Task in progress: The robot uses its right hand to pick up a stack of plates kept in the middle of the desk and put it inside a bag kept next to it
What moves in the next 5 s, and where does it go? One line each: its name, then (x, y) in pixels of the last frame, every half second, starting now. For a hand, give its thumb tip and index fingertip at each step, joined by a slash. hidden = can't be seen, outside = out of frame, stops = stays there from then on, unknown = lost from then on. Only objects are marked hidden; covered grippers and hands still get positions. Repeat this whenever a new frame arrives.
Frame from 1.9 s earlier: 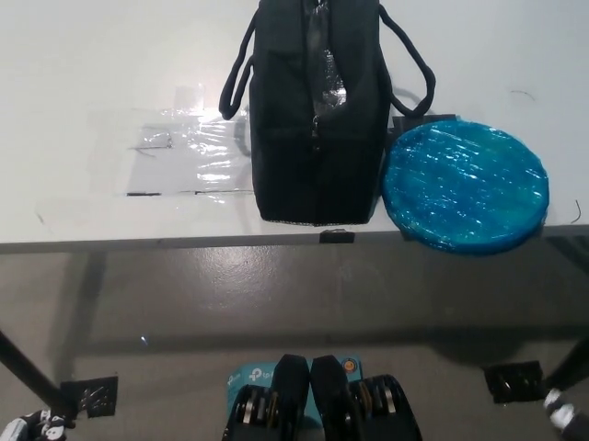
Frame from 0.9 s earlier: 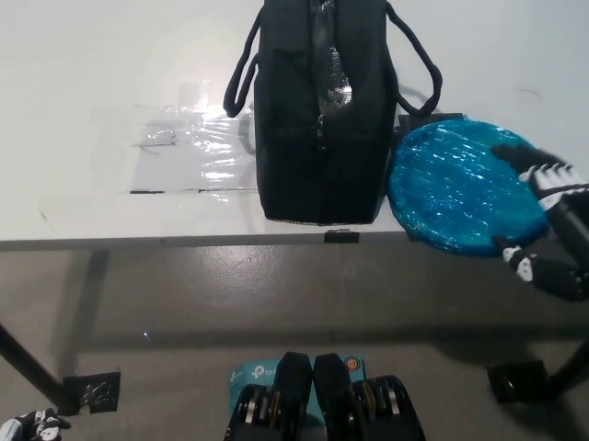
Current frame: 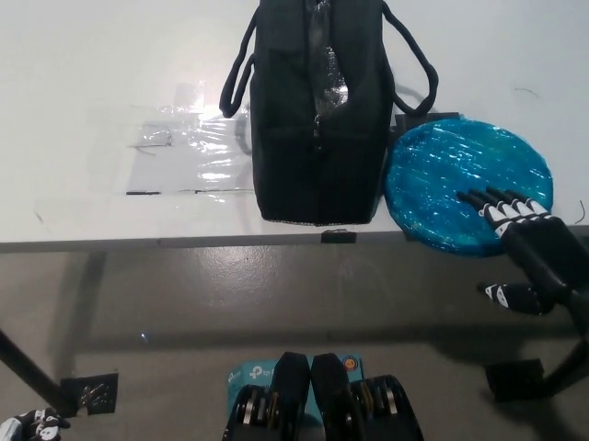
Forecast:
blue wrapped stack of plates: (467, 186) (467, 186) (467, 188) (469, 184) (470, 184) (483, 174) (527, 140) (556, 144) (538, 91) (537, 19) (507, 4)
left robot hand: (71, 426)/(52, 412) (70, 413)/(50, 404) (67, 408)/(46, 398) (73, 423)/(51, 408) (75, 424)/(51, 410) (75, 427)/(53, 412) (75, 429)/(55, 414) (72, 435)/(52, 420) (72, 439)/(52, 426) (69, 439)/(49, 429) outside
right robot hand: (478, 287)/(457, 195) (475, 276)/(450, 193) (461, 281)/(436, 214) (458, 243)/(434, 203) (451, 232)/(432, 194) (468, 207)/(455, 168) (538, 141)/(537, 112) (579, 123)/(580, 103) (573, 42)/(586, 29) outside outside

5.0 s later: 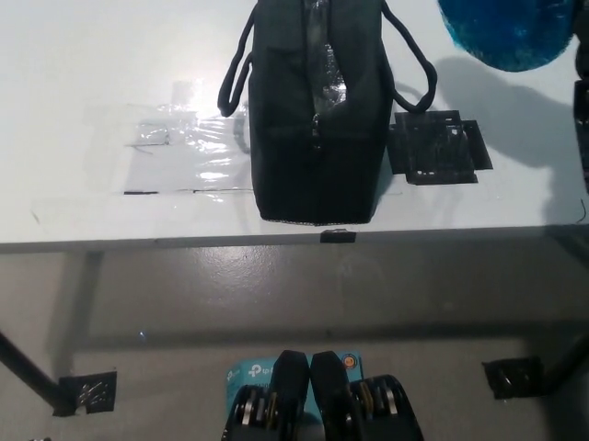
blue wrapped stack of plates: (507, 4) (469, 0) hidden hidden hidden (345, 0) (313, 0) (312, 15) (329, 29) (336, 49) (337, 66)
right robot hand: outside outside outside outside outside outside outside outside outside (329, 0)/(370, 5) (335, 12)/(369, 16)

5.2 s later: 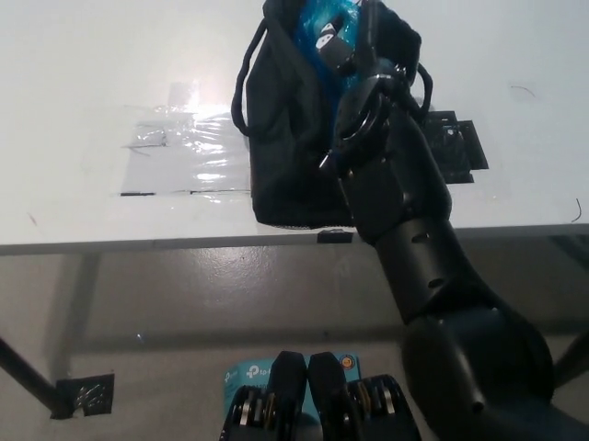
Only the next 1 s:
blue wrapped stack of plates: (337, 72) (317, 48) (302, 39)
right robot hand: (339, 19)/(368, 23) (306, 0)/(345, 5) (290, 0)/(327, 0)

